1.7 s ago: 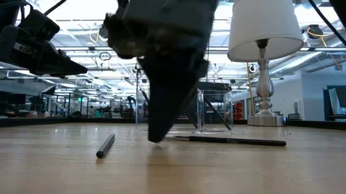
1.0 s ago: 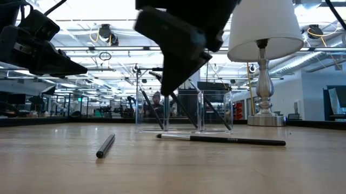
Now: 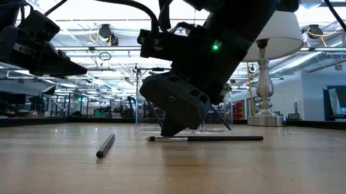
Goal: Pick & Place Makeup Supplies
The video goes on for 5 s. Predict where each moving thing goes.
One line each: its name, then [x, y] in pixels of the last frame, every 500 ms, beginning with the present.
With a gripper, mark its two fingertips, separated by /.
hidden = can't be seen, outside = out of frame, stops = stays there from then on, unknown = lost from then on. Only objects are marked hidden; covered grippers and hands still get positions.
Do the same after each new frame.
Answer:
black blending brush with rounded tip: [204, 138] [206, 142] [208, 145] [221, 145] [224, 145] [221, 145] [211, 145] stops
robot's left gripper: [87, 72]/[85, 71] [87, 72]/[85, 71] [87, 72]/[85, 71] [87, 72]/[85, 71] [87, 72]/[85, 71] [87, 72]/[85, 71] [87, 72]/[85, 71] [87, 72]/[85, 71] [87, 72]/[85, 71] [88, 66]/[87, 65] [89, 67]/[88, 64]
robot's right gripper: [166, 145]/[166, 145] [157, 136]/[157, 136] [147, 114]/[149, 112] [256, 48]/[254, 50] [282, 150]/[282, 150] [246, 153]/[246, 153] [225, 146]/[225, 146] [232, 149]/[232, 149] [259, 87]/[239, 86] [242, 61]/[210, 57] [316, 130]/[267, 117]

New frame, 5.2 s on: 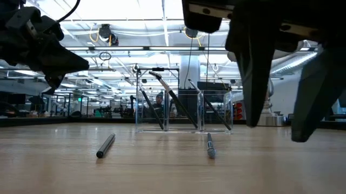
black blending brush with rounded tip: [210, 145] [210, 145] [210, 145] [210, 145] [210, 145] [210, 145] [211, 145] [212, 145] [210, 145] [196, 126] [172, 74]
robot's right gripper: [295, 125]/[251, 110] [245, 120]/[217, 112] [226, 96]/[188, 83] [222, 120]/[180, 108] [225, 142]/[184, 134] [226, 159]/[190, 151] [228, 165]/[203, 160] [231, 177]/[218, 175] [218, 175]/[218, 175] [183, 111]/[183, 111] [149, 41]/[149, 41]

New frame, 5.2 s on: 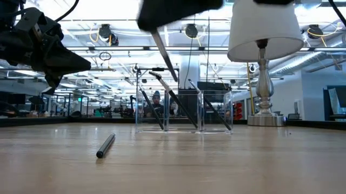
black blending brush with rounded tip: [163, 51] [164, 9] hidden [175, 6] [203, 26] [213, 42] [212, 57] [212, 74] [212, 86] [209, 94] [208, 99]
robot's left gripper: [91, 68]/[90, 65] [91, 68]/[90, 65] [91, 68]/[90, 65] [90, 69]/[89, 67] [90, 70]/[89, 67] [90, 70]/[89, 67] [90, 71]/[89, 68] [90, 71]/[89, 68] [90, 71]/[89, 68] [91, 71]/[90, 68] [86, 54]/[84, 51]
robot's right gripper: [132, 7]/[132, 7] outside outside outside outside outside [199, 24]/[199, 24] [201, 41]/[201, 41] [201, 54]/[201, 54] [201, 62]/[201, 62] [201, 45]/[201, 51]

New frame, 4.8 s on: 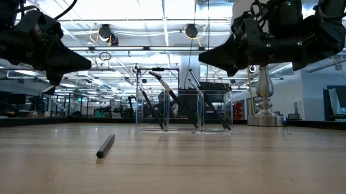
black blending brush with rounded tip: [208, 99] [208, 99] [208, 99] [208, 99] [208, 99] [205, 99] [202, 100] [200, 101] stops
black fine-tipped makeup brush: [210, 105] [210, 105] [210, 105] [210, 105] [210, 105] [207, 105] [204, 105] [202, 105] stops
robot's left gripper: [91, 66]/[91, 64] [86, 69]/[84, 67] [108, 85]/[108, 85] [118, 103]/[118, 103] [118, 104]/[119, 103] [113, 99]/[112, 98] [135, 112]/[135, 112] [147, 119]/[148, 119] [147, 120]/[147, 120] [147, 119]/[148, 119] [151, 100]/[151, 99]
robot's right gripper: [201, 52]/[201, 55] [208, 30]/[208, 34] [252, 53]/[252, 53] [277, 79]/[277, 79] [234, 124]/[234, 124] [220, 121]/[220, 121] [217, 122]/[217, 122] [218, 127]/[218, 127] [216, 126]/[216, 126] [215, 126]/[215, 126] [207, 104]/[207, 104]

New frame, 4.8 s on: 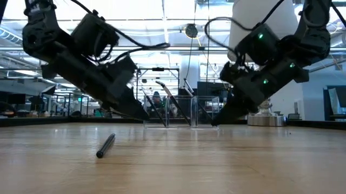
black makeup brush with small flat tip: [106, 145] [106, 145] [106, 145] [106, 145] [106, 145] [109, 145] [111, 144] [112, 143] [106, 140] [102, 141] [97, 141]
robot's left gripper: [148, 120]/[149, 120] [130, 48]/[128, 47] [83, 93]/[80, 93] [63, 117]/[58, 118] [53, 111]/[48, 112] [72, 112]/[68, 112] [80, 143]/[74, 146] [122, 146]/[119, 148] [134, 144]/[131, 146] [125, 144]/[122, 146] [71, 163]/[65, 166]
robot's right gripper: [211, 122]/[211, 122] [206, 67]/[206, 67] [197, 104]/[197, 104] [181, 91]/[181, 91] [177, 94]/[177, 94] [184, 117]/[185, 117] [183, 114]/[184, 115] [185, 116]/[185, 117] [183, 111]/[184, 112] stops

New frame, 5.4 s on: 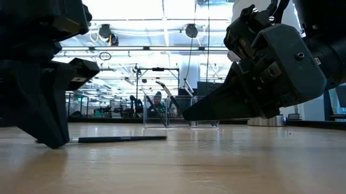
black makeup brush with small flat tip: [101, 140] [108, 141] [108, 141] [108, 141] [108, 141] [108, 141] [108, 140] [112, 139] [119, 138] [125, 136] [135, 137]
robot's left gripper: [56, 146]/[50, 149] [64, 142]/[59, 144] [11, 49]/[1, 47] outside outside outside outside [0, 37]/outside stops
robot's right gripper: [183, 109]/[183, 110] [183, 109]/[183, 110] [164, 34]/[165, 36] [98, 22]/[99, 25] [87, 107]/[97, 109] [110, 147]/[116, 143] outside outside outside [110, 130]/[110, 130] [108, 123]/[108, 123]

